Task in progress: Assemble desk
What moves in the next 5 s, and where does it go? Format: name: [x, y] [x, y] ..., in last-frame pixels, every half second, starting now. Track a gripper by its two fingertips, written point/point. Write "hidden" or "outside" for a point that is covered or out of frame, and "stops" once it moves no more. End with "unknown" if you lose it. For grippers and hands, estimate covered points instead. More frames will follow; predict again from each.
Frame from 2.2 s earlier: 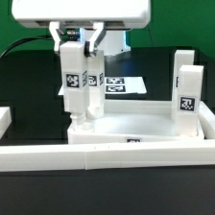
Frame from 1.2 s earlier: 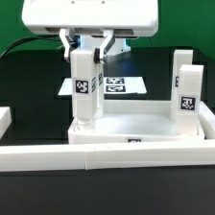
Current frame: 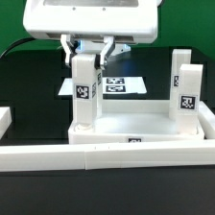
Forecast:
white desk leg: [85, 94] [85, 96] [86, 96] [86, 96] [82, 95] [80, 95] [83, 96] [88, 97] [91, 99] stops
gripper: [76, 66]/[95, 68] [77, 68]/[96, 70] [66, 68]/[106, 71] [65, 68]/[107, 71] [49, 57]/[93, 57] [62, 61]/[105, 57] [71, 72]/[113, 69] [83, 71]/[101, 71] [88, 72]/[100, 74] [97, 74]/[99, 77] [88, 78]/[117, 82]

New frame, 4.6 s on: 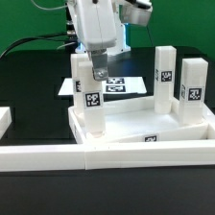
white desk leg: [92, 100] [92, 100] [92, 101] [94, 101] [96, 101] [98, 102] [98, 102] [98, 102] [97, 102] [98, 103] [99, 103]
white desk top with three legs: [136, 116] [136, 116] [136, 116] [135, 116] [134, 115] [134, 115] [134, 115] [134, 115] [133, 115] stops
gripper: [97, 74]/[100, 78] [87, 78]/[117, 81] [75, 80]/[119, 77] [87, 82]/[109, 81] [91, 81]/[104, 84] [98, 82]/[101, 87] [88, 85]/[118, 89] [78, 86]/[121, 84] [84, 85]/[119, 84] [97, 84]/[109, 88] [106, 86]/[108, 91]

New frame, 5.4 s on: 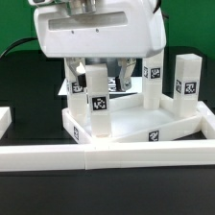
white desk leg: [99, 103] [99, 103] [100, 103] [101, 103] [105, 103] [107, 103] [105, 103] [104, 103] [102, 104] [98, 105] [95, 105]
white desk top with three legs: [132, 114] [132, 114] [132, 114] [131, 114] [131, 114] [130, 114] [130, 114] [130, 114] [132, 114] [135, 116] [138, 117]
gripper: [87, 86]/[119, 88] [77, 88]/[121, 85] [79, 87]/[118, 83] [87, 86]/[104, 87] [92, 84]/[97, 88] [93, 84]/[120, 89] [85, 88]/[127, 87] [79, 89]/[124, 84] [86, 86]/[104, 87] [85, 86]/[90, 90] [90, 85]/[93, 94]

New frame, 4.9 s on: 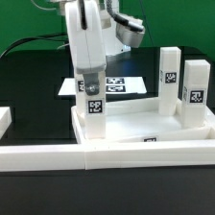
white desk leg: [95, 105] [95, 105] [95, 105] [95, 106] [95, 106] [95, 106] [94, 106] [94, 106] [94, 106] [92, 106] [91, 105]
white desk top with three legs: [138, 117] [138, 117] [138, 117] [138, 117] [138, 117] [138, 117] [138, 117] [138, 117] [138, 117] [138, 117] [143, 117]
gripper: [90, 86]/[92, 91] [88, 92]/[115, 99] [79, 88]/[119, 90] [83, 88]/[109, 89] [86, 88]/[102, 90] [92, 87]/[92, 91] [87, 86]/[107, 93] [80, 89]/[117, 91] [70, 92]/[113, 90] [81, 91]/[100, 91] [79, 89]/[89, 91]

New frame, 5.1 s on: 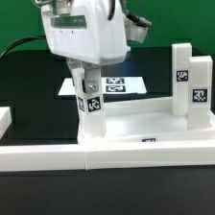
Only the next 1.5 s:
gripper: [81, 87]/[88, 91] [90, 89]/[91, 93] [93, 89]/[87, 94] [92, 87]/[84, 93]

